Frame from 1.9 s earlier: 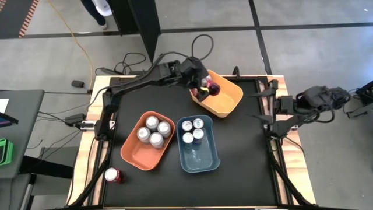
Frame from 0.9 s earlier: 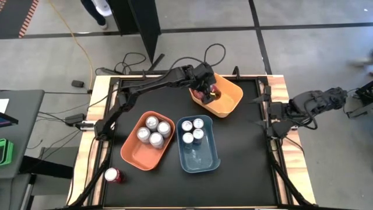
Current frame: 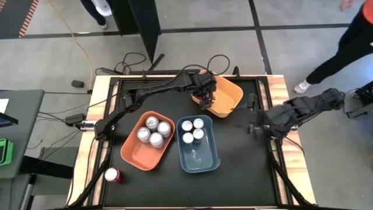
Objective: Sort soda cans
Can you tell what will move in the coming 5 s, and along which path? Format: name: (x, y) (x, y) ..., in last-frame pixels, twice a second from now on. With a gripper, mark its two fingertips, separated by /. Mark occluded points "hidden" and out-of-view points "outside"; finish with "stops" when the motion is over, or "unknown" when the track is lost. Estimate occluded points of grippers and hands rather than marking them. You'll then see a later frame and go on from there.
red soda can: (210, 91) (210, 91) (210, 91) (211, 91) (213, 91) (215, 93) (219, 100) (225, 105) stops
robot's left gripper: (207, 89)/(210, 100) (206, 90)/(209, 100) (205, 89)/(208, 100) (205, 89)/(208, 100) (204, 89)/(208, 100) (204, 89)/(208, 101) (207, 91)/(210, 102) (213, 90)/(217, 101) (218, 94)/(222, 104) (220, 94)/(224, 102) (216, 83)/(219, 93)
robot's right gripper: (231, 125)/(232, 109) (229, 125)/(230, 109) (222, 114)/(228, 101) (219, 108)/(226, 98) (216, 98)/(222, 91) (212, 98)/(217, 93) (217, 97)/(220, 91) (228, 98)/(233, 87) stops

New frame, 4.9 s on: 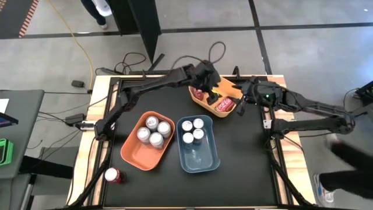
robot's left gripper: (219, 86)/(222, 96) (203, 65)/(206, 77) (172, 49)/(177, 60) (163, 52)/(168, 62) (164, 54)/(169, 64) (164, 54)/(169, 64) (164, 55)/(169, 65) stops
robot's right gripper: (227, 97)/(232, 86) (224, 97)/(230, 88) (223, 101)/(224, 91) (229, 106)/(224, 98) (229, 109)/(223, 100) (227, 109)/(222, 100) (225, 108)/(222, 99) (225, 108)/(222, 96) (224, 106)/(222, 94) stops

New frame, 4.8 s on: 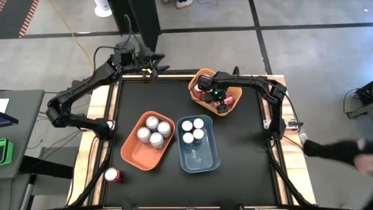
red soda can: (224, 102) (224, 100) (224, 98) (220, 97) (216, 96) (216, 96) (216, 97) (216, 96) (216, 93) (217, 88) (215, 85)
robot's left gripper: (166, 57)/(170, 67) (166, 57)/(170, 67) (166, 58)/(170, 67) (166, 58)/(170, 68) (167, 61)/(171, 71) (167, 62)/(170, 72) (167, 61)/(170, 71) (167, 62)/(170, 72) (167, 61)/(171, 71) (176, 68)/(178, 78) (196, 74)/(195, 85)
robot's right gripper: (222, 107)/(221, 96) (222, 105)/(220, 94) (221, 104)/(220, 95) (219, 101)/(218, 92) (216, 98)/(215, 90) (217, 101)/(216, 91) (217, 103)/(218, 92) (217, 107)/(217, 99) (217, 100)/(218, 91) (217, 94)/(217, 83) (215, 90)/(216, 78)

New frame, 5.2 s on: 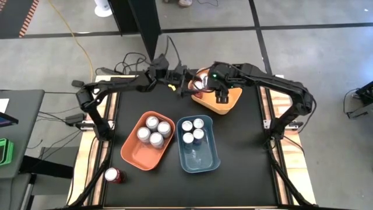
red soda can: (214, 84) (210, 85) (207, 86) (205, 88) (205, 88) (205, 88) (206, 84) (204, 82) (201, 78) stops
robot's left gripper: (201, 79)/(198, 92) (202, 78)/(202, 92) (203, 79)/(204, 93) (204, 81)/(205, 94) (204, 82)/(205, 94) (205, 84)/(205, 95) (204, 81)/(204, 92) (201, 77)/(199, 87) (197, 72)/(192, 83) stops
robot's right gripper: (215, 90)/(216, 78) (213, 93)/(213, 81) (210, 95)/(210, 83) (207, 98)/(206, 86) (206, 99)/(205, 86) (204, 98)/(204, 83) (208, 91)/(211, 76) (218, 81)/(225, 64) (215, 86)/(220, 69) (212, 88)/(216, 70) (219, 89)/(224, 69)

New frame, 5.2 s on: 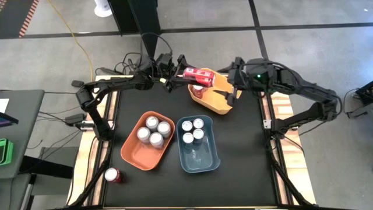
red soda can: (199, 76) (198, 76) (198, 76) (198, 76) (201, 77) (214, 69) (216, 70) (216, 78) (218, 86) (225, 91) (224, 91)
robot's left gripper: (195, 71)/(189, 82) (195, 70)/(189, 82) (195, 71)/(189, 83) (195, 71)/(189, 83) (196, 71)/(188, 84) (187, 62)/(180, 72) (184, 59)/(178, 69) (183, 65)/(175, 74) (172, 57)/(163, 66) stops
robot's right gripper: (214, 91)/(218, 72) (206, 90)/(211, 71) (199, 90)/(203, 72) (199, 87)/(202, 73) (202, 88)/(205, 73) (215, 80)/(220, 66) (220, 77)/(225, 66) (216, 85)/(222, 76) (214, 87)/(221, 80) (224, 97)/(231, 90) (223, 93)/(231, 87)

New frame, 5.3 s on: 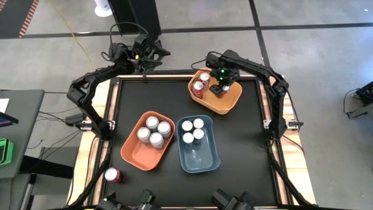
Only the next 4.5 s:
robot's left gripper: (170, 55)/(161, 64) (170, 56)/(162, 65) (170, 56)/(162, 65) (170, 56)/(162, 65) (170, 56)/(161, 66) (153, 56)/(152, 68) (149, 96)/(149, 108) (130, 138)/(133, 148) (105, 168)/(115, 179) (107, 174)/(118, 186)
robot's right gripper: (221, 94)/(228, 88) (216, 95)/(223, 89) (212, 94)/(220, 86) (212, 90)/(221, 82) (213, 77)/(222, 67) (209, 76)/(215, 63) (210, 91)/(214, 76) (218, 95)/(221, 79) (213, 98)/(215, 81) (212, 100)/(214, 83)

